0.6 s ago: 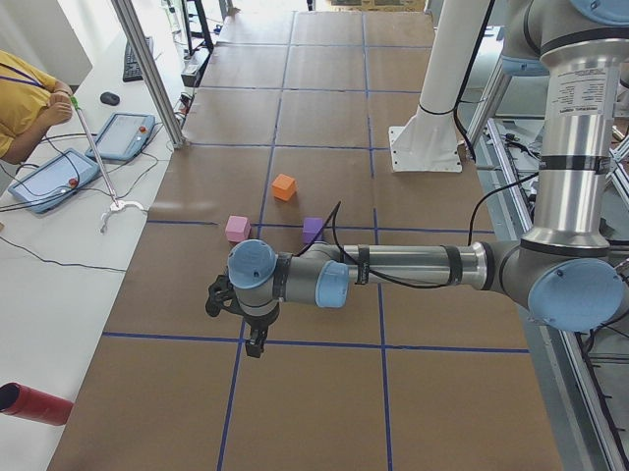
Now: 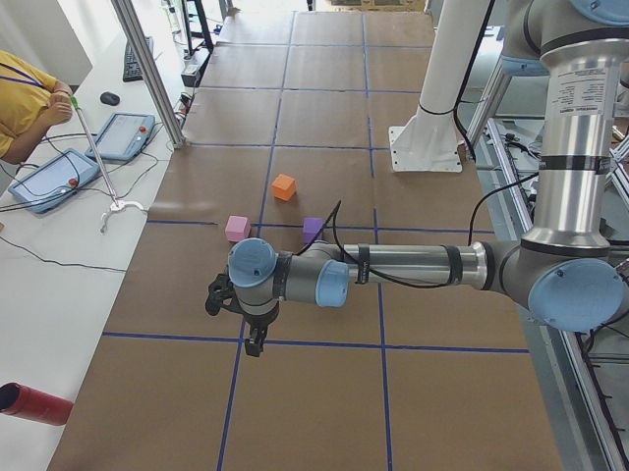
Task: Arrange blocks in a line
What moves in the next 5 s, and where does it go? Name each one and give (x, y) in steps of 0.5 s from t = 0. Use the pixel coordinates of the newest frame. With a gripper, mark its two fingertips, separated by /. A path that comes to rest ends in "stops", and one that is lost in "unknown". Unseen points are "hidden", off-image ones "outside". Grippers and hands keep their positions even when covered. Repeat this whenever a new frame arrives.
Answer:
orange block: (284, 187) (284, 187) (284, 187) (284, 187) (283, 188) (281, 189) (279, 191) (277, 201) (274, 218) (274, 227) (276, 228)
black robot gripper: (253, 355)/(257, 347) (247, 296)/(251, 289) (242, 237)/(245, 230) (248, 198)/(251, 191) (262, 188)/(266, 182) (268, 193)/(271, 184) (273, 197)/(276, 187) (274, 209)/(277, 198) (272, 227)/(274, 215) (265, 235)/(267, 223) (253, 235)/(256, 225)

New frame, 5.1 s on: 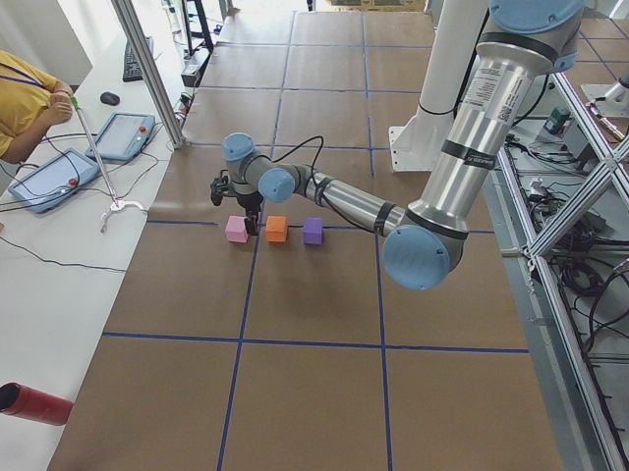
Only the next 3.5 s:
black robot gripper: (252, 235)/(255, 226) (245, 292)/(249, 283) (244, 335)/(248, 327) (252, 350)/(257, 342) (257, 354)/(262, 346) (259, 352)/(264, 345) (259, 350)/(264, 342) (258, 347)/(262, 339)

